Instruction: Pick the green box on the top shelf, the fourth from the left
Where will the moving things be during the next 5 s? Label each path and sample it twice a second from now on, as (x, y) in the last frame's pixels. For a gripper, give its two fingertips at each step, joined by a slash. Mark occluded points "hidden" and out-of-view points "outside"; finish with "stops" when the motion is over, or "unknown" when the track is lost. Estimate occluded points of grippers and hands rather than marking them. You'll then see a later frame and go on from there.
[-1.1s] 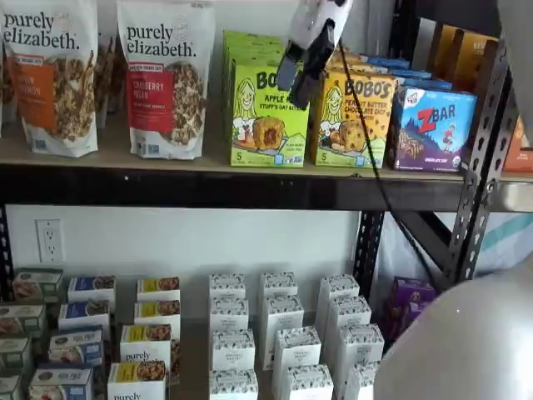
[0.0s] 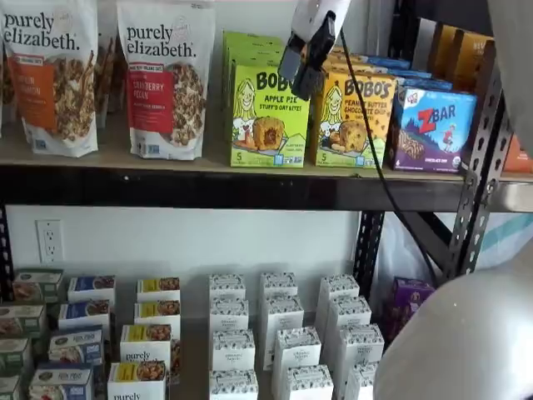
robot gripper: (286, 78)/(301, 97) (279, 59)/(293, 79) (277, 46)/(290, 67) (279, 44)/(291, 65) (281, 45)/(292, 65) (284, 52)/(295, 73) (288, 62)/(299, 82) (289, 68)/(298, 90) (287, 71)/(297, 93) stops

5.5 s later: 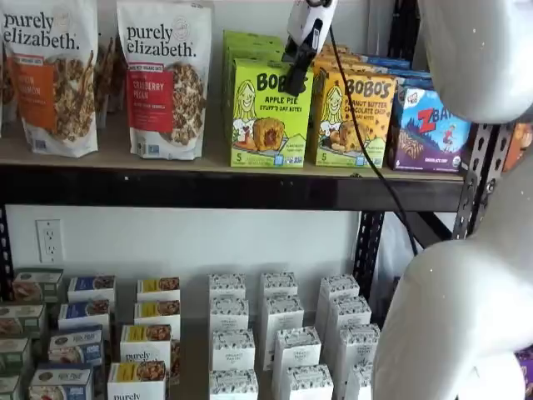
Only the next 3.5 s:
green Bobo's apple pie box: (272, 113) (270, 112) (270, 112) (272, 114) (277, 118) (282, 122) (290, 130) (304, 143)
robot gripper: (286, 74)/(292, 93) (286, 75)/(291, 92) (287, 75)/(291, 92) (288, 76)/(293, 93) (294, 79)/(299, 96) (300, 82)/(305, 100) (308, 89)/(313, 107) (321, 101)/(326, 119)

